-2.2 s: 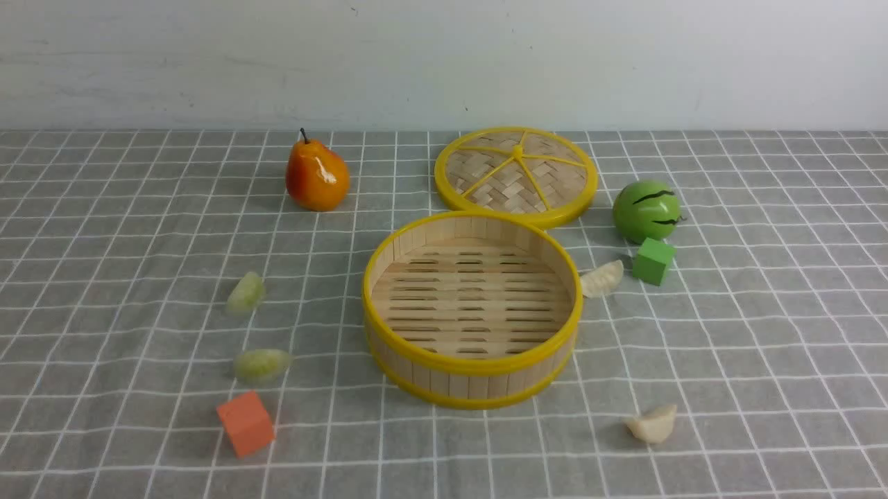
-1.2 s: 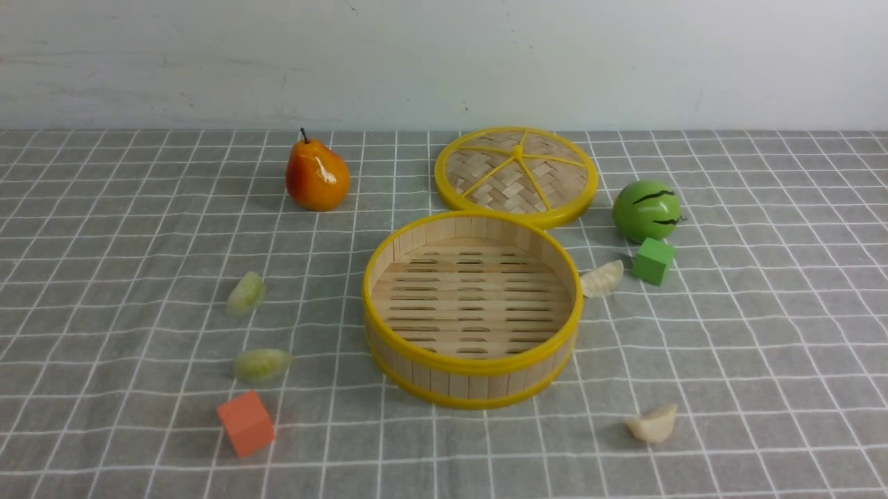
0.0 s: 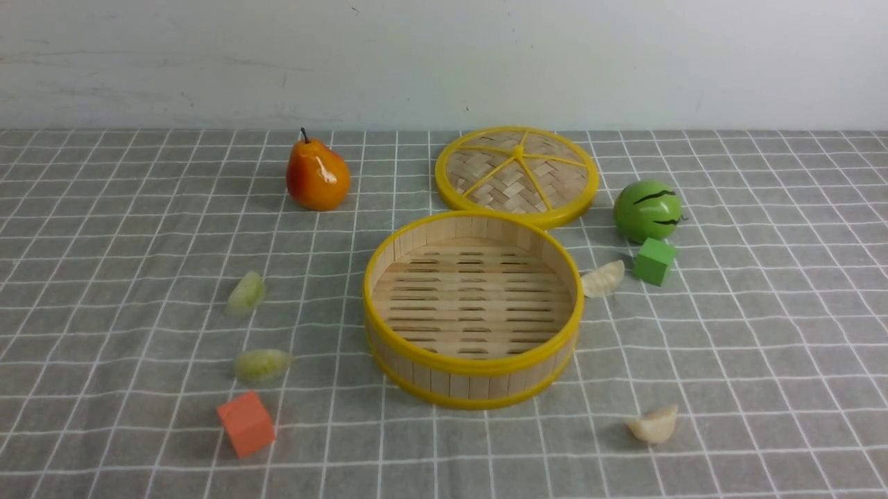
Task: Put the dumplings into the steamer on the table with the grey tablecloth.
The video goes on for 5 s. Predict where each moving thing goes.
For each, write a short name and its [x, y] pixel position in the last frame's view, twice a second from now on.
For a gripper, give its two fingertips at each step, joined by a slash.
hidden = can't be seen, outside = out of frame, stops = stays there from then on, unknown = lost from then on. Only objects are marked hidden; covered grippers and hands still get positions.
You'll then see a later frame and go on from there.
green dumpling: [246, 292] [246, 292] [246, 292] [246, 292] [247, 292] [283, 267] [405, 267] [450, 274] stops
green dumpling: [261, 365] [261, 365] [261, 365] [261, 365] [261, 365] [261, 365] [261, 365] [261, 365] [261, 365] [309, 343] [390, 306]
robot's left gripper: outside outside [60, 339]/[60, 339] [301, 193]/[301, 193] [246, 254]/[291, 257] [250, 292]/[273, 293] [435, 233]/[458, 228] [437, 262]/[478, 255] [268, 289]/[310, 312] [252, 349]/[282, 370] [317, 302]/[337, 305]
robot's right gripper: outside outside outside [740, 484]/[742, 483] [706, 481]/[709, 479] [700, 472]/[705, 469] [696, 471]/[701, 467] stops

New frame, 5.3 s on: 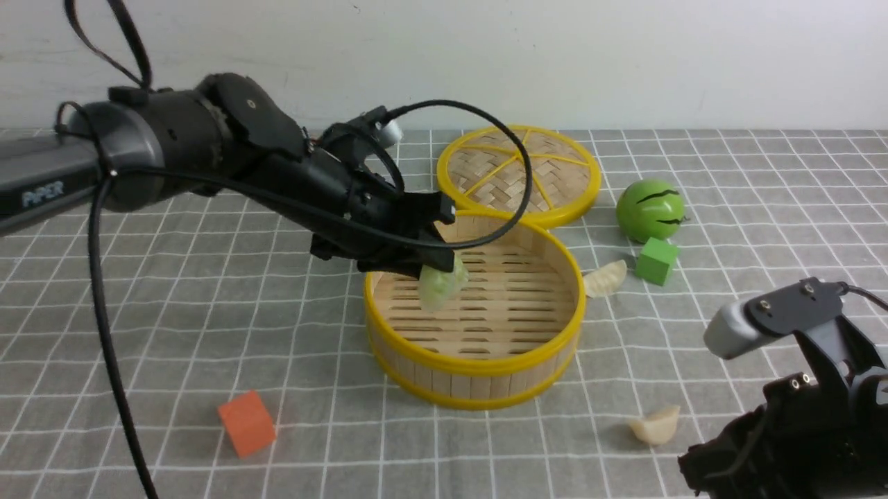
green dumpling: [438, 284] [452, 300] [465, 317] [476, 330] stops
white dumpling: [602, 279] [602, 279] [602, 279] [602, 278] [601, 276] [591, 275] [543, 276] [516, 280] [505, 276] stops
white dumpling: [653, 426] [653, 426] [653, 426] [653, 426] [653, 426] [653, 426] [653, 426] [653, 426] [651, 427] [641, 437] [653, 459]
robot's left gripper: [433, 270]/[452, 266] [458, 307]/[498, 304] [366, 175]/[407, 180] [138, 268]/[138, 268] outside outside [27, 397]/[27, 397] [40, 389]/[41, 389] [48, 397]/[49, 397] [59, 400]/[61, 400] [59, 399]/[63, 399]
robot's right gripper: [686, 471]/[696, 465] [681, 479]/[692, 473] [665, 318]/[690, 316] [605, 258]/[641, 266] [586, 271]/[621, 280] [589, 265]/[607, 267] [524, 241]/[542, 237] [499, 271]/[541, 262] [646, 338]/[683, 308] [624, 435]/[659, 406] [644, 421]/[646, 420]

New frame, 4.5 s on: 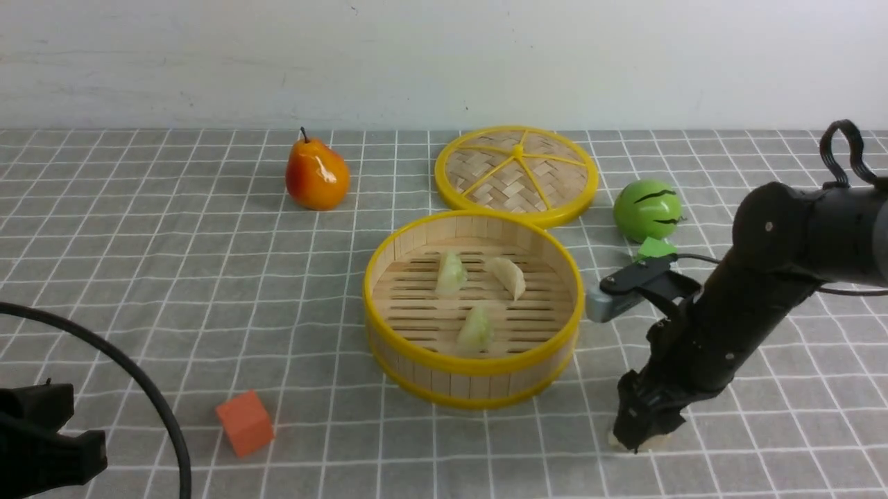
white dumpling: [641, 437] [653, 459] [648, 459] [646, 444] [597, 340] [525, 317] [521, 314] stops
robot's left gripper: [59, 400]/[61, 400] [59, 399]/[63, 399] [59, 398]/[64, 399] [63, 397]/[70, 397] [63, 397]/[73, 398] [62, 397]/[74, 398] [64, 394]/[78, 394] [63, 393]/[80, 394] [62, 393]/[80, 394] [58, 399]/[78, 399] [58, 400]/[78, 400]
robot's right gripper: [624, 435]/[659, 406] [644, 421]/[646, 420] [665, 407]/[681, 402] [642, 464]/[665, 462] [569, 300]/[586, 296] [518, 318]/[534, 312] [509, 259]/[548, 245] [779, 79]/[779, 79] [833, 367]/[834, 367] outside outside

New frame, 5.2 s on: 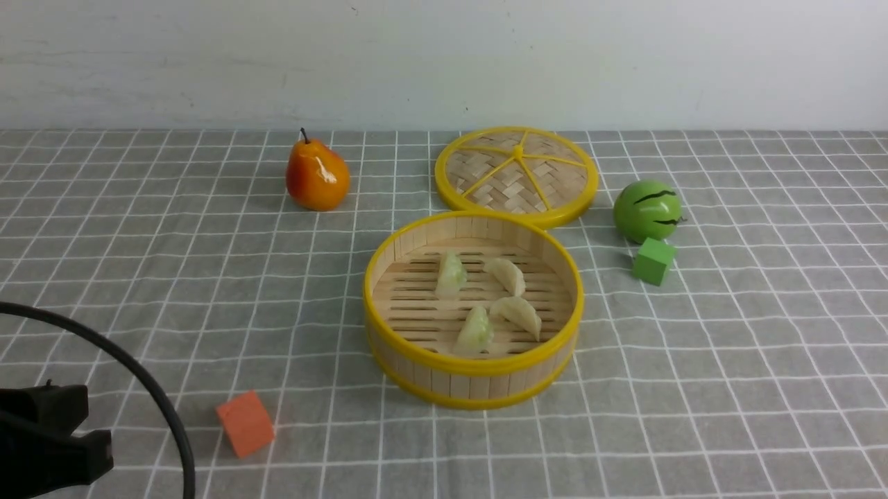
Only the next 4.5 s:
robot's left gripper: [58, 401]/[79, 401] [57, 401]/[81, 401] [43, 407]/[71, 409] outside outside outside stops

